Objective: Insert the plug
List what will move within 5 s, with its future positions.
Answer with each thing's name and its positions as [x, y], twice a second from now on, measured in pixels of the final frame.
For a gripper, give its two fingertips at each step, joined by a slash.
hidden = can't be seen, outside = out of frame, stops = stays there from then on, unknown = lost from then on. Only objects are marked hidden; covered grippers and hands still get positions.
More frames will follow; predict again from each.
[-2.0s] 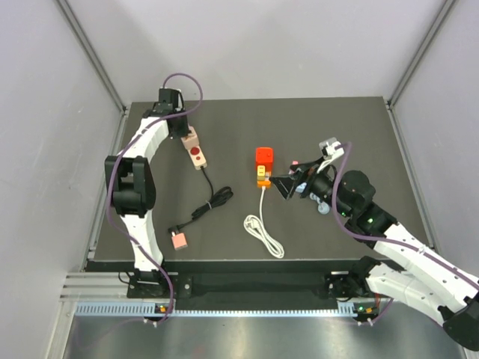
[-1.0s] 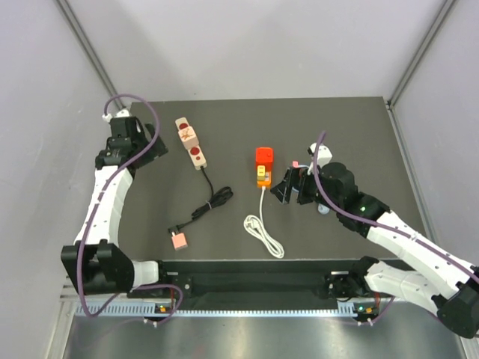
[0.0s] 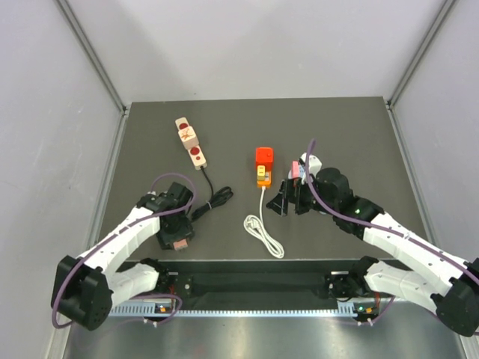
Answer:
pink plug adapter: [179, 241] [181, 240] [184, 238] [193, 226] [218, 187] [227, 169] [230, 162] [230, 165] [233, 172] [234, 182] [240, 190]
robot's left gripper: [172, 247]/[188, 240] [176, 246]/[186, 241] [173, 244]/[188, 237] [185, 229]/[194, 224] [213, 183]/[222, 180] [226, 164]/[231, 159] [225, 168]/[230, 162] [225, 170]/[231, 163] [228, 175]/[237, 168] [226, 175]/[238, 177] [231, 177]/[238, 189]
robot's right gripper: [268, 204]/[287, 198] [269, 204]/[288, 197] [270, 204]/[289, 197] [268, 203]/[287, 199] [252, 206]/[266, 195] [230, 195]/[250, 177] [225, 176]/[242, 161] [229, 172]/[232, 168] [231, 177]/[234, 172] [233, 183]/[236, 178] [241, 197]/[242, 192]

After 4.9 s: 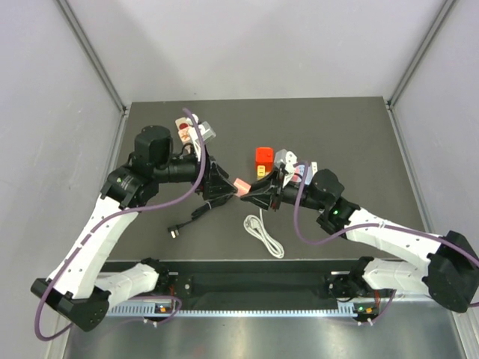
pink plug adapter: [241, 188] [238, 198] [237, 199] [237, 198] [223, 178] [164, 143] [167, 141] [161, 145] [154, 149] [157, 146] [163, 150]
beige power strip with red sockets: [191, 144] [191, 144] [191, 144] [191, 144] [191, 144] [191, 144] [191, 144] [191, 144] [191, 144] [196, 155] [200, 168]
robot's left gripper: [229, 176]/[237, 189] [233, 179]/[239, 192] [235, 186]/[239, 200] [235, 194]/[238, 202] [222, 178]/[227, 181] [158, 144]/[164, 139] [163, 143]/[169, 138] [151, 142]/[156, 137] [148, 151]/[153, 145] [155, 147]/[160, 141] [160, 152]/[165, 146]
robot's right gripper: [241, 193]/[243, 189] [240, 203]/[241, 197] [238, 205]/[238, 200] [238, 204]/[238, 199] [236, 200]/[244, 182] [204, 169]/[218, 162] [205, 186]/[215, 181] [200, 187]/[212, 179] [187, 170]/[206, 161] [197, 165]/[206, 161] [212, 191]/[220, 185]

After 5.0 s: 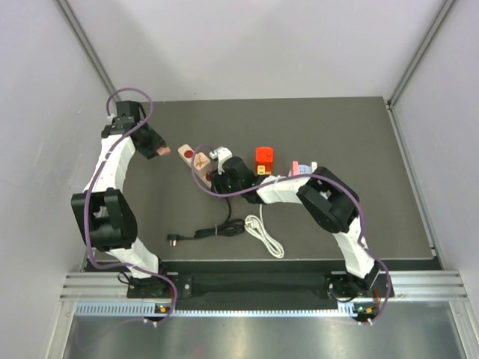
pink plug adapter: [162, 150] [173, 156] [179, 159] [182, 163] [182, 167] [182, 170] stops
beige power strip with red sockets: [201, 168] [195, 181] [195, 188] [195, 192] stops
robot's left gripper: [160, 152]/[165, 146] [174, 160]/[177, 154] [180, 162]/[185, 156] [178, 167]/[182, 162] [178, 173]/[183, 168] [179, 173]/[184, 168] [179, 173]/[184, 168] [180, 174]/[185, 170] stops
robot's right gripper: [212, 190]/[221, 184] [207, 204]/[216, 198] [201, 217]/[217, 205] [206, 213]/[225, 199] [210, 204]/[231, 190] [211, 203]/[232, 189] [209, 205]/[230, 191] [210, 205]/[231, 191] [209, 205]/[231, 191] [209, 203]/[231, 189] [214, 199]/[236, 184]

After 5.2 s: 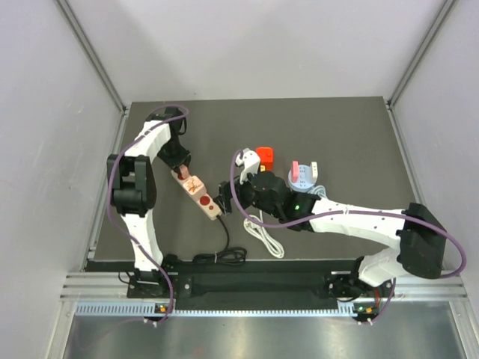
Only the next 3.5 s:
robot's left gripper: [180, 178]/[185, 174] [180, 178]/[185, 174] [176, 182]/[188, 175] [170, 175]/[186, 166] [175, 163]/[175, 163] [181, 177]/[181, 177] [203, 143]/[226, 140] [199, 152]/[220, 156]
robot's right gripper: [214, 198]/[236, 183] [214, 198]/[236, 183] [218, 197]/[240, 182] [223, 196]/[245, 182] [224, 197]/[247, 182] [226, 199]/[249, 185] [244, 190]/[271, 182] [294, 159]/[324, 162]

